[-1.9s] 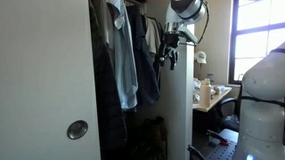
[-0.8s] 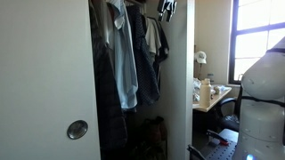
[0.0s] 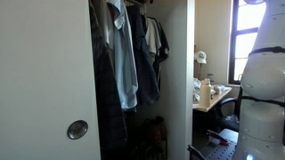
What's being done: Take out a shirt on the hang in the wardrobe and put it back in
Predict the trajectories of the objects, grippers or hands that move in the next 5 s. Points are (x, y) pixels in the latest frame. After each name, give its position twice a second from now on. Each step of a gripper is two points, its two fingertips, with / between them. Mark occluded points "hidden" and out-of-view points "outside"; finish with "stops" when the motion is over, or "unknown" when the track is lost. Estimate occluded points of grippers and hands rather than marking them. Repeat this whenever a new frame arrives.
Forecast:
robot gripper: (145, 2)/(151, 3) (138, 4)/(145, 5) (137, 4)/(144, 5) (137, 4)/(144, 5) (136, 5)/(144, 6) (134, 5)/(141, 7) (133, 5)/(140, 7) (132, 6)/(139, 7) (132, 6)/(138, 7) stops

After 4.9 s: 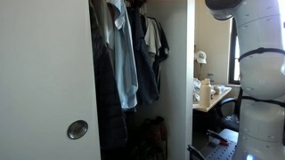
navy patterned shirt on a hanger: (142, 56) (143, 55) (143, 54) (142, 52) (141, 51) (140, 51) (140, 51) (141, 51) (142, 50) stops
robot gripper: (134, 7)/(137, 7) (134, 6)/(136, 6) (133, 4)/(135, 4) (132, 2)/(134, 3) (131, 1)/(133, 1) outside outside outside outside outside outside

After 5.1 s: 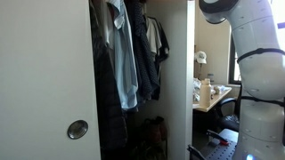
navy patterned shirt on a hanger: (142, 49) (144, 49) (146, 48) (147, 48) (151, 49) (150, 49) (149, 50) (156, 54) (166, 60) stops

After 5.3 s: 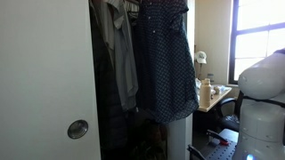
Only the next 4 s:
navy patterned shirt on a hanger: (164, 60) (158, 57) (152, 54) (147, 52) (143, 49) (141, 48) (141, 49) (142, 50) (143, 52)

